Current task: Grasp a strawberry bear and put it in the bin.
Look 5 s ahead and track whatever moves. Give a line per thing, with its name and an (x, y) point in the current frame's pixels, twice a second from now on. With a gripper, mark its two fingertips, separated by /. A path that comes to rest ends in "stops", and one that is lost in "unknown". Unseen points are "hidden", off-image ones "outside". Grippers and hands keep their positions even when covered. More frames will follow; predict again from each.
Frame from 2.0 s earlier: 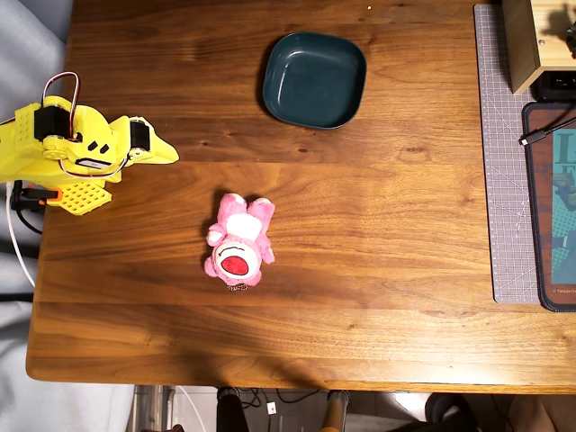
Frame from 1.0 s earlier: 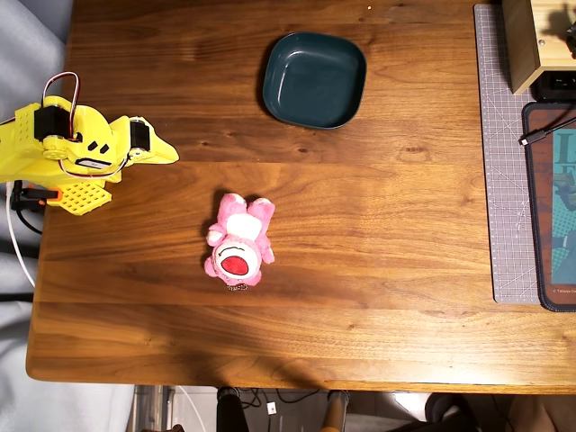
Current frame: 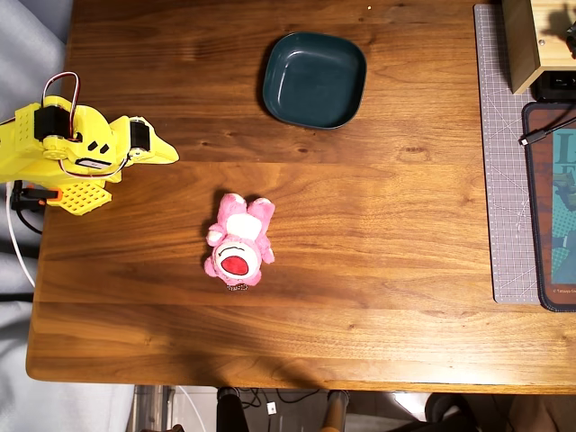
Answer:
pink plush bear: (240, 240) (240, 240) (240, 240) (240, 240) (240, 240) (240, 240) (240, 240) (240, 240) (240, 240) (238, 240) (228, 239)
yellow gripper: (177, 158)/(174, 160) (179, 157)/(174, 160) (181, 156)/(174, 159) (209, 152)/(184, 161) (237, 173)/(190, 171) (247, 214)/(196, 205) (259, 217)/(207, 208) (263, 230)/(209, 216) (266, 243)/(210, 225) (265, 251)/(211, 231) (243, 242)/(211, 231)

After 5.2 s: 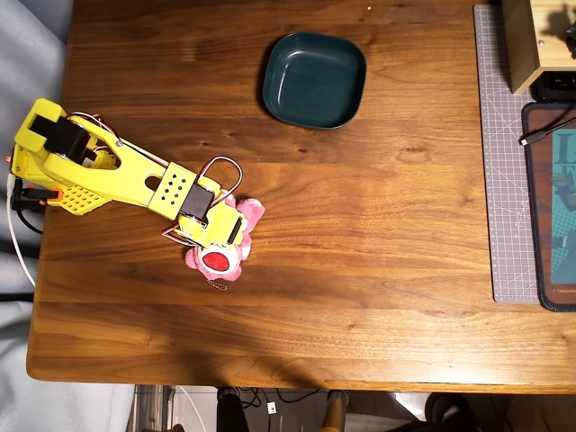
pink plush bear: (224, 239) (223, 215) (230, 121) (264, 47) (284, 17) (306, 32) (318, 51) (311, 46) (308, 60) (313, 66) (316, 65)
yellow gripper: (235, 239)/(211, 231) (235, 212)/(211, 207) (242, 106)/(219, 113) (270, 35)/(246, 49) (284, 8)/(261, 19) (309, 23)/(285, 33) (324, 42)/(298, 54) (318, 35)/(291, 48) (336, 15)/(296, 46) (328, 29)/(296, 55) (265, 51)/(252, 62)

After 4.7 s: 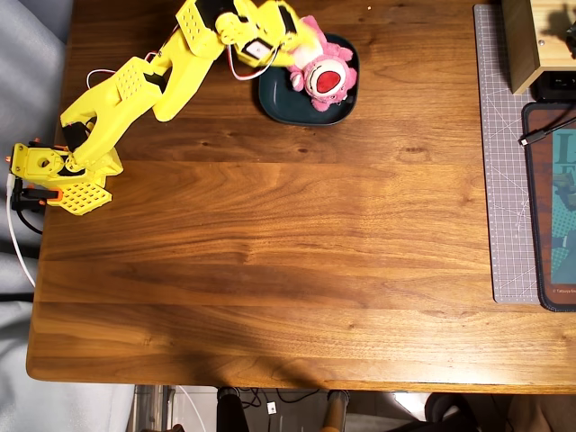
yellow gripper: (316, 44)/(294, 61) (231, 56)/(224, 62) (210, 98)/(204, 103) (188, 140)/(183, 144) (182, 153)/(178, 156) (180, 159)/(176, 161) stops

